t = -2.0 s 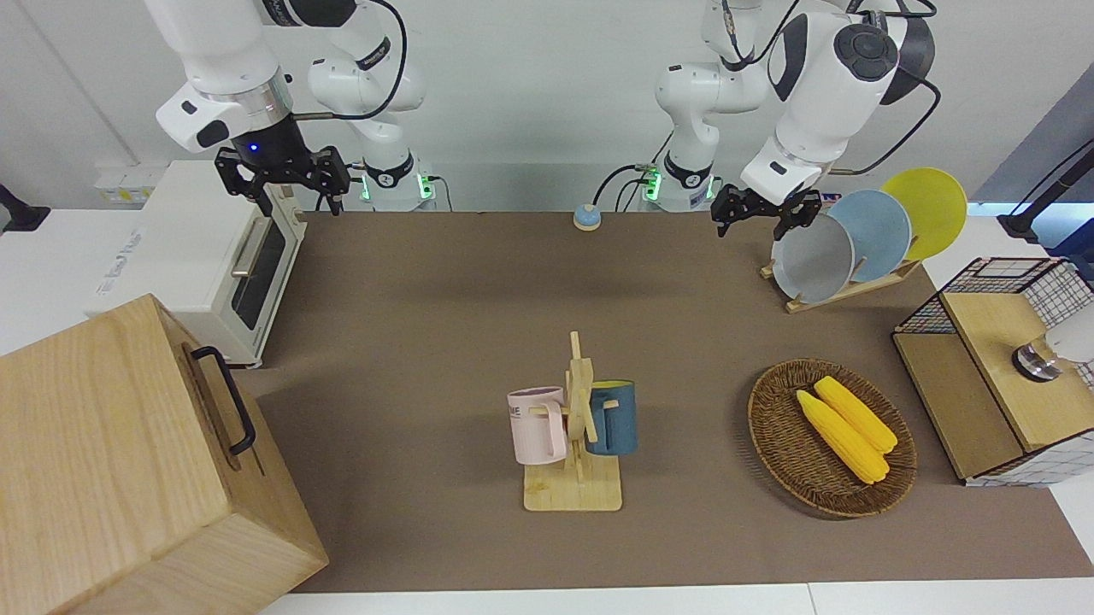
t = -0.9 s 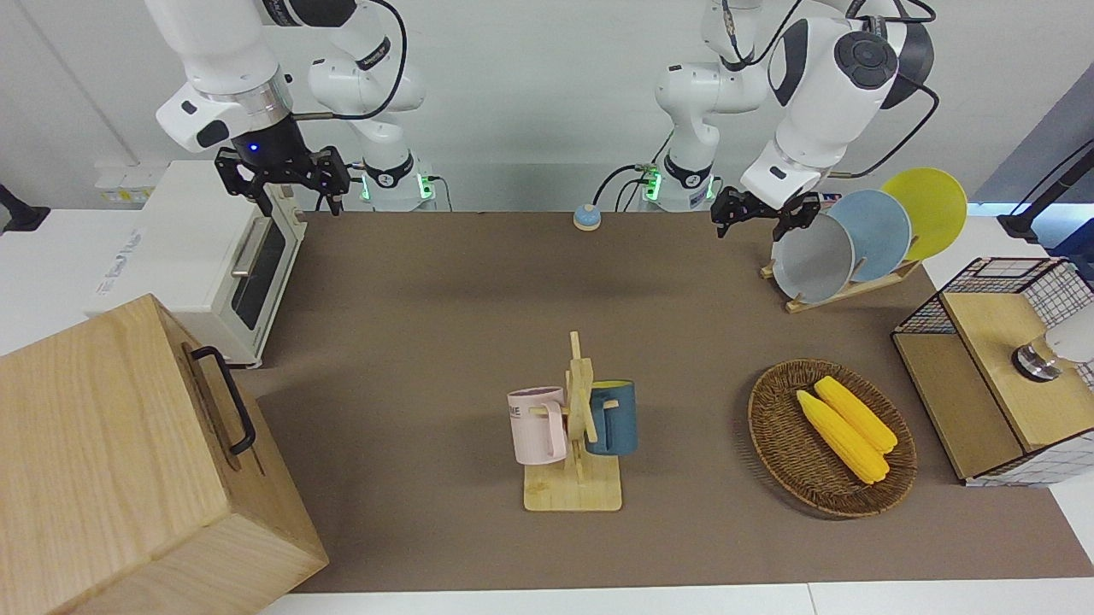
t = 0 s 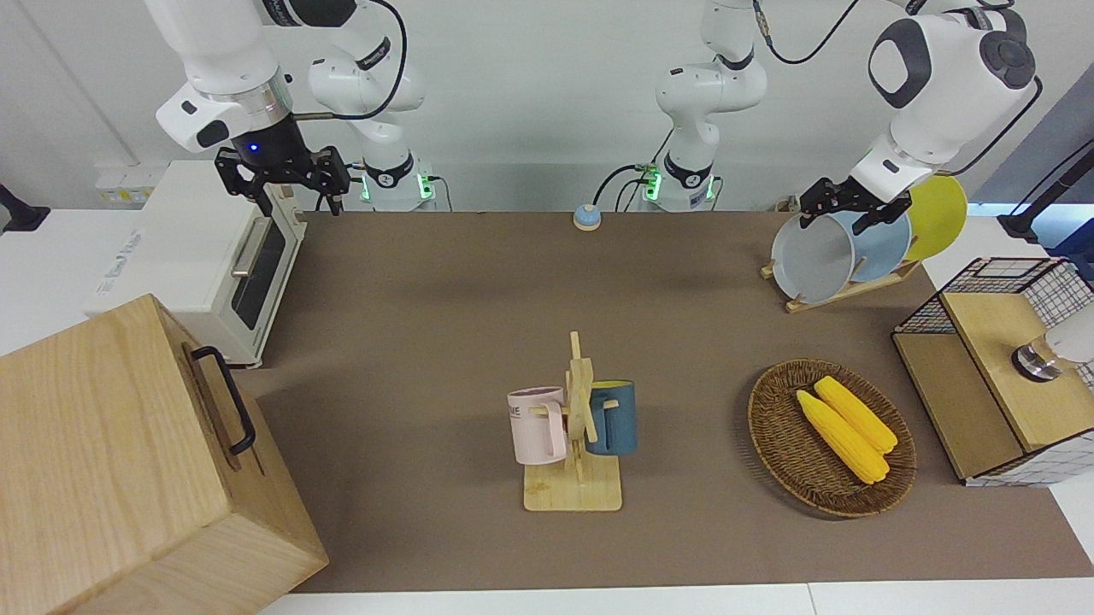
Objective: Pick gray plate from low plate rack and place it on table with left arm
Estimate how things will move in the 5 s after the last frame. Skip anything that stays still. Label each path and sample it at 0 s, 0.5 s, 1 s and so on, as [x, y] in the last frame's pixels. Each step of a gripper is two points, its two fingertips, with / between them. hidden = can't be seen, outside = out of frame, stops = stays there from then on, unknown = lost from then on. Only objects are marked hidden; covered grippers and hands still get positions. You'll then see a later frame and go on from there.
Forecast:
gray plate: [814, 258] [814, 258] [814, 258] [814, 258] [813, 257] [812, 256] [815, 253] [821, 243] [809, 229] [768, 219] [750, 224]
robot's left gripper: [805, 224]/[854, 229] [826, 211]/[876, 213] [823, 220]/[871, 220] [813, 236]/[857, 234] [816, 242]/[842, 241] [827, 241]/[831, 241] [826, 240]/[830, 240] [836, 229]/[841, 229] [838, 202]/[843, 202] [799, 202]/[803, 202] [765, 216]/[768, 216]

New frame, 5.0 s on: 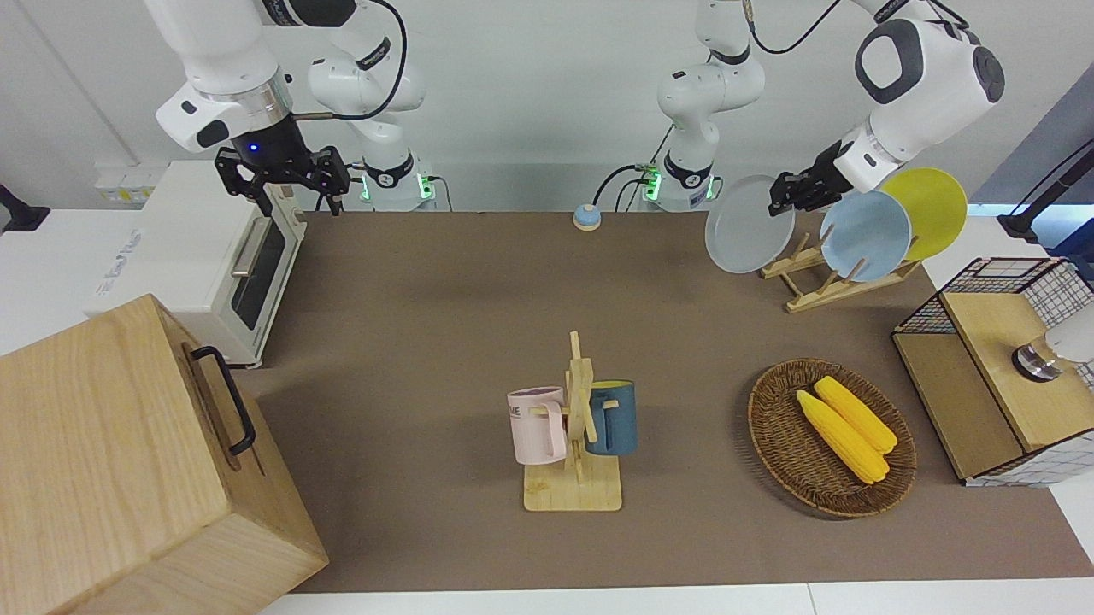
gray plate: [750, 224] [731, 240] [717, 254] [706, 261] [702, 265] [698, 269] [694, 274] [697, 285] stops
robot's left gripper: [765, 216]/[768, 216] [751, 232]/[754, 233] [740, 246]/[743, 247] [727, 252]/[730, 253] [722, 256]/[725, 257] [718, 260]/[721, 261] [711, 259]/[727, 265] [709, 258]/[748, 267] [721, 251]/[766, 257] [746, 241]/[794, 241] [750, 237]/[799, 236]

